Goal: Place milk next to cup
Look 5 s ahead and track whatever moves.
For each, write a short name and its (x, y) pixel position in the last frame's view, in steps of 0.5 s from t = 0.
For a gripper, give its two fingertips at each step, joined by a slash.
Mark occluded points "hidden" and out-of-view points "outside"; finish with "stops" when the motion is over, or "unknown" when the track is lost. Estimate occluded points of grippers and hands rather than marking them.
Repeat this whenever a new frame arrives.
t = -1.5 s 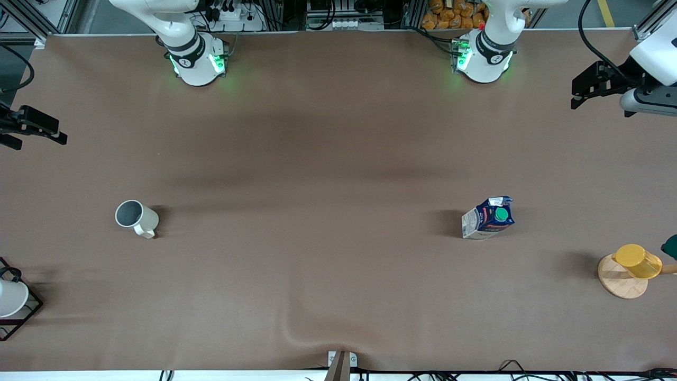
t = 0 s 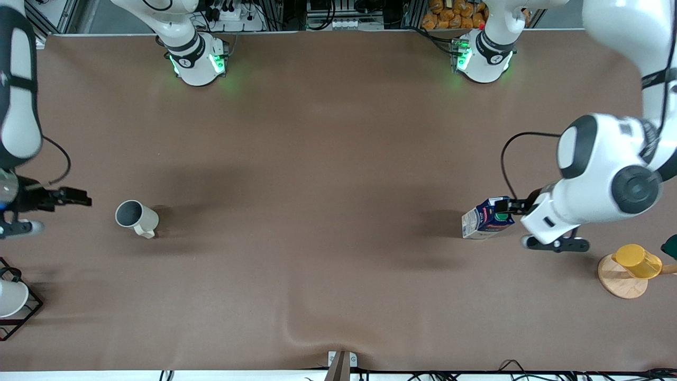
grey mug: (136, 218) (140, 218) (143, 218) (146, 218) (180, 210) (227, 206) (284, 206) (321, 210) (334, 213) stops
blue and white milk carton: (488, 218) (488, 218) (488, 218) (488, 218) (496, 222) (492, 221) (479, 216) (472, 213) (467, 212) (454, 206) (402, 176)
robot's left gripper: (500, 213)/(535, 214) (495, 216)/(529, 217) (482, 214)/(515, 216) (484, 215)/(504, 215) (498, 218)/(510, 219) (498, 210)/(510, 210) (477, 206)/(489, 205) (476, 205)/(488, 204) (470, 203)/(482, 202) (457, 198)/(469, 197) (398, 164)/(409, 163)
robot's right gripper: (55, 209)/(89, 203) (81, 221)/(110, 217) (103, 221)/(124, 218) (127, 217)/(128, 216) (147, 207)/(148, 207) (215, 194)/(217, 194) (278, 192)/(279, 193) (319, 198)/(320, 199) (325, 199)/(329, 202) (294, 192)/(317, 208) (193, 205)/(225, 216)

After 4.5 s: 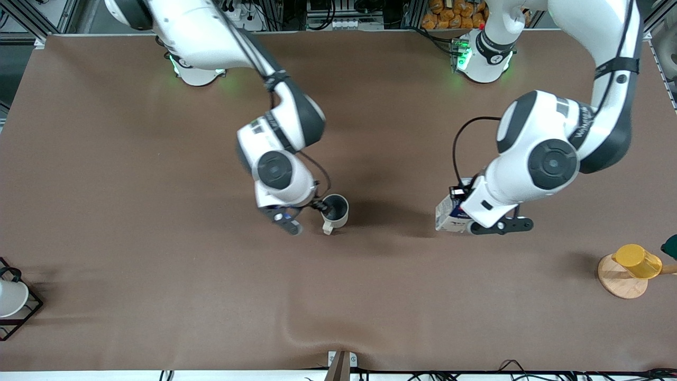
blue and white milk carton: (458, 208) (406, 179) (358, 149) (337, 166) (339, 172) stops
robot's left gripper: (460, 199)/(471, 198) (403, 169)/(415, 167) (344, 130)/(355, 128) (330, 155)/(340, 154) (334, 163)/(344, 162) (333, 169)/(343, 168) (332, 172)/(344, 170) (316, 169)/(348, 167) (360, 172)/(399, 166) (512, 201)/(553, 194) (559, 138)/(605, 138)
robot's right gripper: (300, 192)/(321, 207) (200, 204)/(231, 216) (138, 216)/(170, 224) (96, 207)/(127, 211) (45, 151)/(81, 148) (31, 141)/(69, 138) (36, 153)/(76, 153) stops

